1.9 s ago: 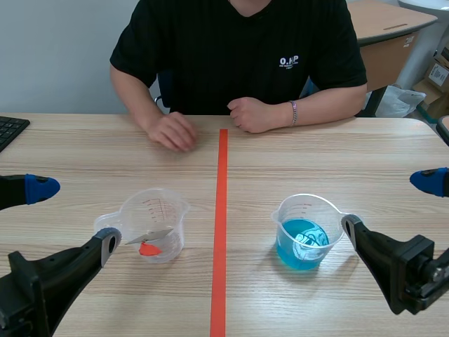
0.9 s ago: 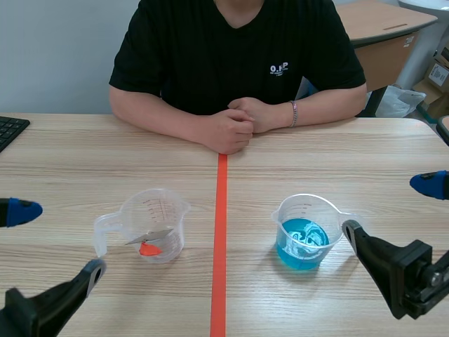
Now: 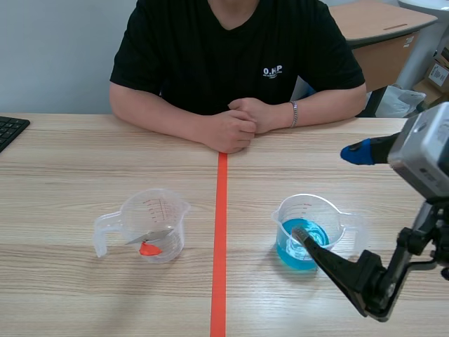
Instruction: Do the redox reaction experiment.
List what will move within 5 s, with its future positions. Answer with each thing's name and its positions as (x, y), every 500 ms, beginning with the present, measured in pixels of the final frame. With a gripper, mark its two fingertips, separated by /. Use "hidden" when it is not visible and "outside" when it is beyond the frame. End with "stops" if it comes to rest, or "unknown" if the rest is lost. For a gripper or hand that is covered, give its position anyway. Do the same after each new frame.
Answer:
metal plate with red clip: (151, 239) (151, 239) (151, 239) (151, 239) (151, 239) (150, 231) (160, 211) (161, 194) (168, 159) (179, 119) (240, 119)
robot's right gripper: (297, 234)/(341, 162) (226, 257)/(255, 165) (176, 301)/(193, 207) (139, 311)/(149, 213) (143, 270)/(149, 223) (148, 235)/(149, 230) (164, 193)/(164, 190) (161, 170)/(162, 168) (152, 122)/(153, 119) (184, 57)/(185, 54) (264, 21)/(265, 19)

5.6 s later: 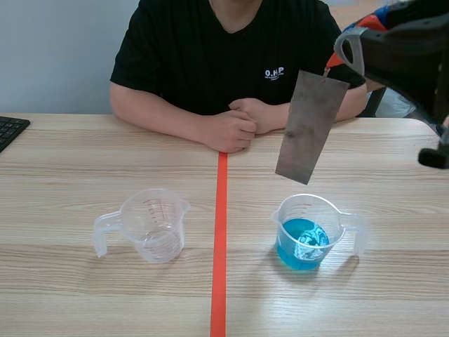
metal plate with red clip: (314, 119) (335, 145) (347, 147) (347, 144) stops
robot's left gripper: outside outside outside outside (40, 271)/(40, 271) (149, 206)/(149, 206) (213, 173)/(213, 173) (258, 181)/(258, 181) (283, 181)/(283, 181) (282, 175)/(282, 175) (282, 175)/(282, 175)
robot's right gripper: (344, 47)/(345, 44) (375, 78)/(377, 76) (390, 81)/(391, 79) (390, 77)/(391, 75) stops

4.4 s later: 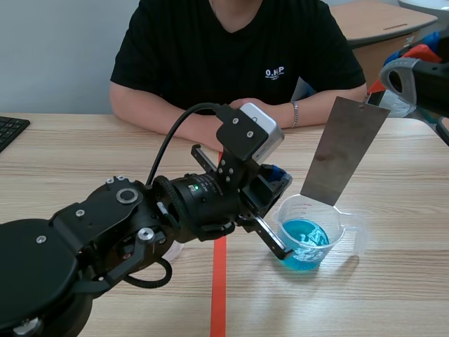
metal plate with red clip: (346, 143) (346, 143) (346, 143) (346, 143) (346, 143) (345, 143) (344, 150) (334, 167) (320, 191) (311, 206) (311, 209)
robot's left gripper: (282, 175)/(282, 175) (282, 175)/(282, 175) (282, 176)/(282, 176) (280, 178)/(280, 178) (217, 175)/(217, 175) (67, 226)/(67, 226) outside outside outside stops
robot's right gripper: (390, 78)/(391, 75) (390, 78)/(391, 75) (390, 78)/(391, 75) (390, 78)/(391, 75) (390, 78)/(391, 75) (390, 77)/(391, 75) (388, 90)/(389, 87) (366, 118)/(367, 115) (345, 149)/(346, 147) (328, 177)/(329, 175) (332, 185)/(333, 182)

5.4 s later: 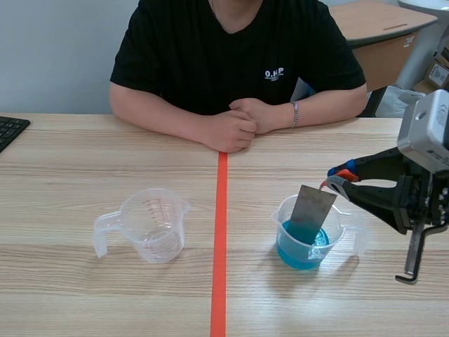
metal plate with red clip: (312, 210) (312, 210) (312, 210) (317, 203) (323, 186) (327, 159) (329, 144) (336, 140) (337, 145) stops
robot's left gripper: outside outside outside outside outside outside outside outside outside outside (89, 204)/(89, 204)
robot's right gripper: (332, 185)/(333, 183) (332, 185)/(333, 183) (332, 185)/(333, 183) (335, 179)/(335, 177) (355, 145)/(356, 143) (355, 110)/(356, 108) (361, 86)/(362, 83) (372, 84)/(373, 81) stops

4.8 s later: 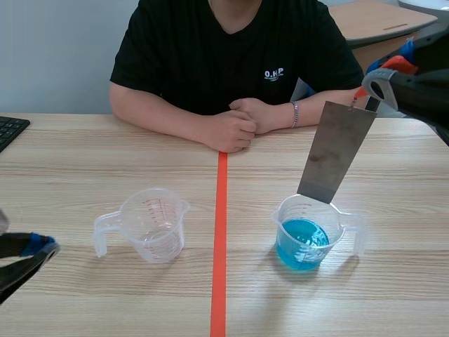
robot's left gripper: (49, 241)/(49, 241) (154, 175)/(154, 175) (215, 166)/(215, 166) (248, 173)/(248, 173) (277, 178)/(277, 178) (277, 179)/(277, 179) (277, 179)/(277, 179) (277, 179)/(277, 179) (228, 175)/(228, 175) (59, 224)/(59, 224) outside

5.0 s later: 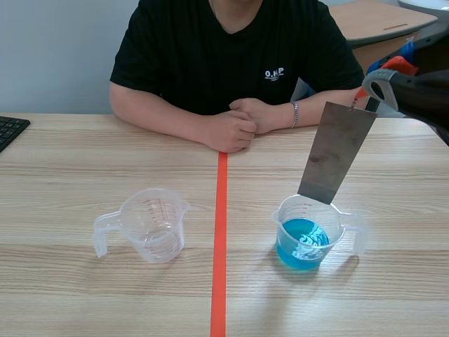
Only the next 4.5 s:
metal plate with red clip: (337, 146) (332, 167) (327, 187) (322, 207) (319, 216) (318, 218) (318, 218) (318, 218) (320, 205) (327, 182)
robot's right gripper: (372, 86)/(373, 84) (367, 110)/(368, 108) (358, 138)/(358, 136) (348, 170)/(348, 168) (337, 196)/(338, 194) (337, 196)/(338, 194) (337, 195)/(338, 193) (337, 195)/(338, 193) (341, 190)/(341, 188) (354, 150)/(355, 148)

